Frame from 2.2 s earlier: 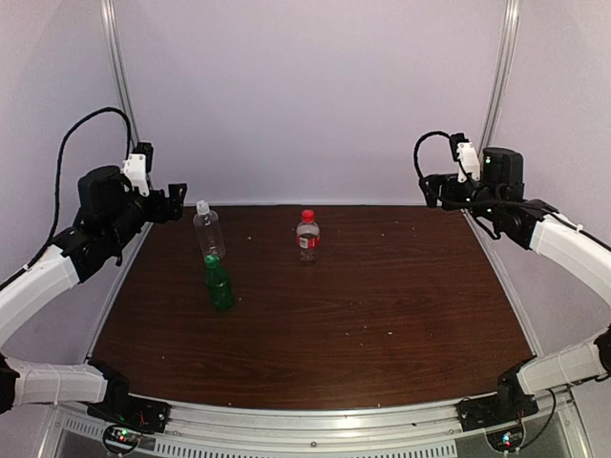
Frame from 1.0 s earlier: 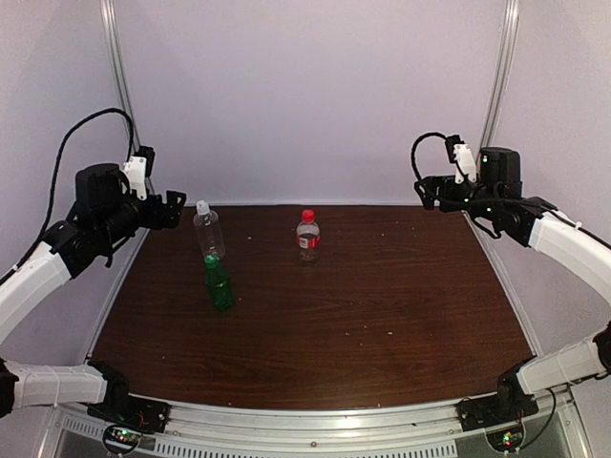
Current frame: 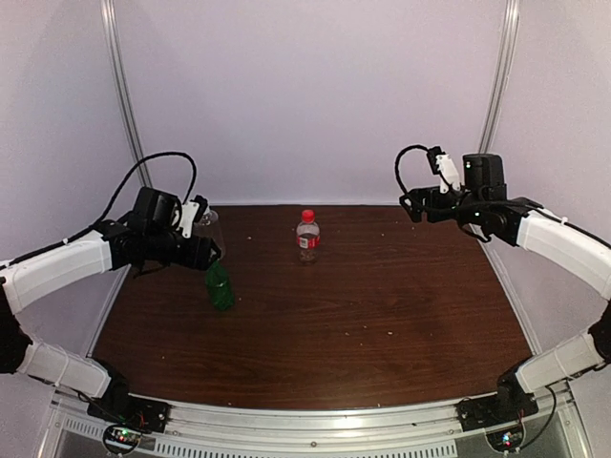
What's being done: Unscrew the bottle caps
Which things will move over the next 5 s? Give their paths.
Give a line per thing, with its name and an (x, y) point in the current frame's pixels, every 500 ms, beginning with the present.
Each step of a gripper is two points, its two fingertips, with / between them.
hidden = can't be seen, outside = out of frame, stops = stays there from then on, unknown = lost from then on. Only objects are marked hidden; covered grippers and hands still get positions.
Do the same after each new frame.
green plastic bottle: (219, 284) (223, 285) (250, 278) (293, 266) (335, 253) (337, 250) (332, 251) (330, 257) (328, 264) (329, 258) (332, 245)
green bottle cap: (212, 259) hidden hidden hidden (311, 223) (311, 221) (309, 218) (308, 221) (307, 225) (309, 220) (313, 209)
robot's left gripper: (199, 248)/(220, 254) (209, 262)/(220, 266) (232, 255)/(240, 258) (284, 236)/(289, 240) (315, 226)/(318, 230) (317, 225)/(320, 229) (311, 230)/(316, 243) (308, 212)/(308, 231) (315, 215)/(313, 225) (314, 214)/(313, 221) (313, 201)/(320, 202)
robot's right gripper: (400, 201)/(431, 196) (394, 207)/(425, 200) (383, 220)/(412, 211) (346, 254)/(362, 232) (333, 277)/(341, 249) (333, 272)/(338, 254) (327, 272)/(330, 255) (326, 283)/(324, 269) (325, 285)/(322, 271) (323, 282)/(322, 268) (323, 260)/(333, 246)

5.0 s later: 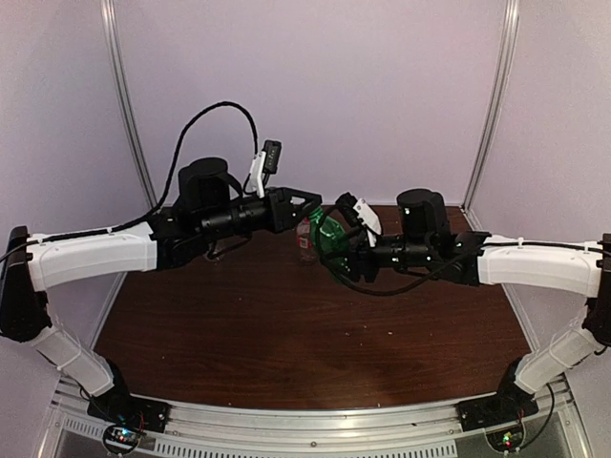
green plastic bottle: (332, 244) (333, 249) (332, 257) (329, 263) (327, 258) (327, 244) (329, 242) (328, 250) (321, 265) (318, 269) (319, 257)
green bottle cap: (313, 208) (312, 215) (310, 221) (309, 223) (308, 220) (309, 209) (312, 209) (308, 219) (302, 229) (299, 232) (300, 220)
robot's left gripper: (313, 200)/(320, 201) (308, 201)/(322, 206) (306, 200)/(306, 226) (317, 217)/(311, 235) (316, 218)/(313, 227) (311, 200)/(316, 203) (304, 199)/(317, 201) (292, 190)/(307, 208) (307, 210)/(299, 238) (311, 220)/(304, 237) (310, 214)/(308, 222)
robot's right gripper: (323, 259)/(333, 245) (326, 261)/(335, 247) (327, 279)/(326, 263) (326, 285)/(320, 271) (324, 284)/(319, 270) (321, 258)/(329, 243) (320, 254)/(333, 239) (322, 268)/(330, 252) (318, 287)/(313, 270) (317, 293)/(311, 277) (314, 278)/(313, 262)

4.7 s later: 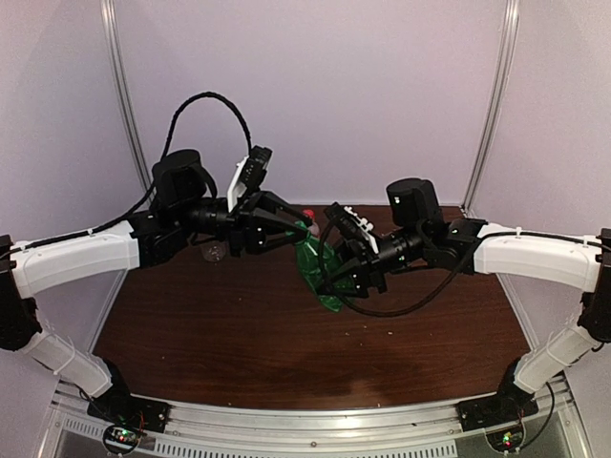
green plastic bottle: (318, 268) (321, 246) (329, 237) (332, 236) (318, 258) (314, 267) (315, 258) (319, 240) (321, 242) (320, 248) (314, 258)
green bottle cap: (300, 230) (301, 210) (309, 202) (314, 201) (298, 221) (295, 228) (295, 221) (299, 205) (300, 207) (298, 212) (294, 219)
robot's left gripper: (310, 223)/(306, 234) (308, 201)/(311, 205) (306, 200)/(317, 200) (286, 191)/(302, 195) (292, 192)/(287, 217) (305, 213)/(298, 230) (305, 212)/(302, 220) (303, 196)/(309, 197) (296, 194)/(311, 195) (281, 184)/(292, 202) (302, 209)/(296, 228)
robot's right gripper: (317, 290)/(312, 274) (315, 261)/(320, 246) (326, 246)/(338, 233) (326, 253)/(336, 239) (315, 280)/(313, 265) (313, 288)/(308, 275) (310, 279)/(308, 265) (312, 255)/(321, 241) (316, 252)/(325, 237) (313, 271)/(316, 256) (311, 280)/(308, 265)

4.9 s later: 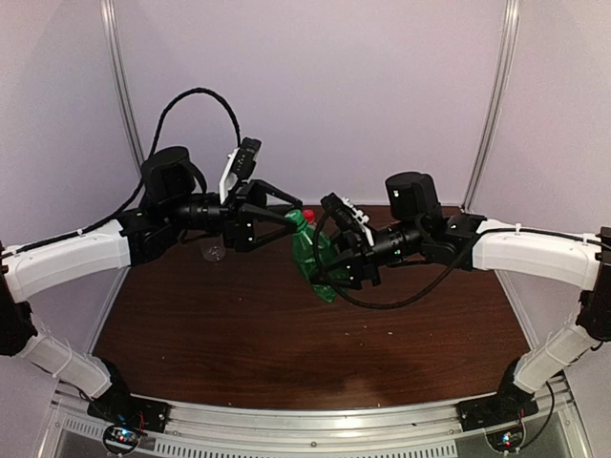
green plastic bottle: (314, 258) (314, 256) (316, 242) (319, 233) (317, 243) (314, 256) (312, 260) (312, 248) (311, 237) (316, 234) (319, 241)
green bottle cap: (294, 219) (295, 217) (297, 206) (299, 199) (298, 208) (295, 218) (293, 222) (293, 211) (292, 201) (296, 200) (296, 206)
robot's left gripper: (300, 205)/(295, 226) (302, 213)/(298, 224) (303, 199)/(306, 204) (301, 192)/(308, 193) (287, 184)/(304, 194) (292, 190)/(293, 222) (306, 217)/(299, 237) (306, 219)/(302, 231) (297, 193)/(304, 197) (297, 192)/(309, 195) (281, 178)/(301, 194)
robot's right gripper: (311, 279)/(308, 264) (310, 282)/(307, 267) (309, 260)/(313, 246) (312, 247)/(322, 233) (313, 252)/(321, 238) (309, 280)/(307, 264) (312, 289)/(304, 274) (310, 287)/(304, 272) (304, 252)/(311, 237) (308, 250)/(317, 235) (310, 259)/(315, 245)

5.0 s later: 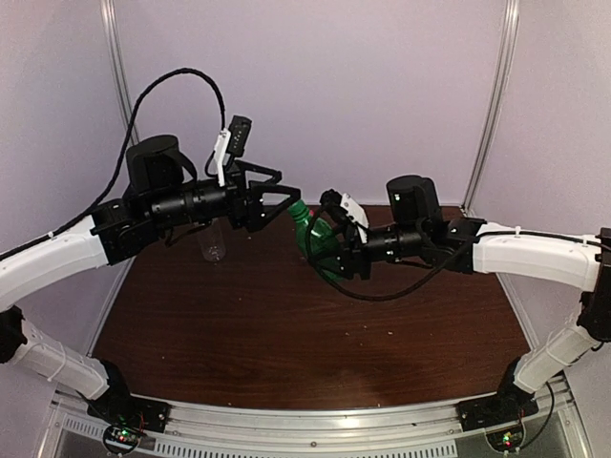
green plastic bottle: (319, 242) (313, 263) (314, 270) (314, 268) (314, 243) (320, 233) (318, 234) (313, 255) (312, 262) (315, 250) (317, 236)
green bottle cap: (296, 207) (294, 224) (295, 230) (296, 228) (295, 207) (300, 199) (300, 199) (294, 216) (295, 220) (297, 210) (298, 198)
robot's left gripper: (280, 176)/(299, 194) (293, 192)/(288, 226) (304, 214)/(297, 234) (305, 218)/(301, 231) (302, 196)/(304, 203) (304, 192)/(312, 194) (295, 196)/(307, 202) (295, 193)/(295, 212) (301, 207)/(293, 224) (301, 213)/(295, 223) (301, 197)/(303, 203)
robot's right gripper: (310, 262)/(315, 247) (310, 286)/(305, 271) (315, 293)/(306, 279) (315, 290)/(306, 276) (310, 261)/(311, 247) (314, 248)/(323, 235) (311, 251)/(318, 237) (310, 277)/(308, 262) (311, 284)/(304, 270) (311, 283)/(304, 270) (308, 261)/(309, 248)

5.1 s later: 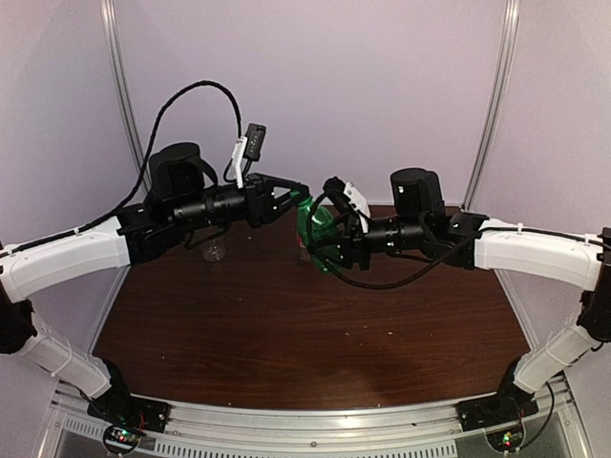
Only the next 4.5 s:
green plastic bottle: (318, 232) (322, 234) (328, 226) (333, 221) (337, 220) (337, 226) (337, 235) (335, 260) (327, 279) (324, 280)
green bottle cap: (299, 195) (299, 199) (292, 196) (267, 207) (249, 240) (257, 299) (294, 330) stops
robot's left gripper: (301, 189)/(307, 192) (300, 194)/(308, 195) (298, 188)/(306, 188) (287, 193)/(295, 193) (244, 241)/(254, 242) (245, 295)/(256, 298) (250, 303)/(264, 306) (265, 273)/(284, 284) (293, 228)/(300, 246) (311, 248)/(315, 260)
robot's right gripper: (310, 248)/(316, 235) (314, 249)/(324, 236) (320, 240)/(331, 228) (321, 241)/(331, 228) (328, 233)/(338, 221) (328, 240)/(337, 229) (328, 247)/(338, 236) (325, 277)/(331, 264) (319, 296)/(321, 283) (317, 297)/(318, 283)

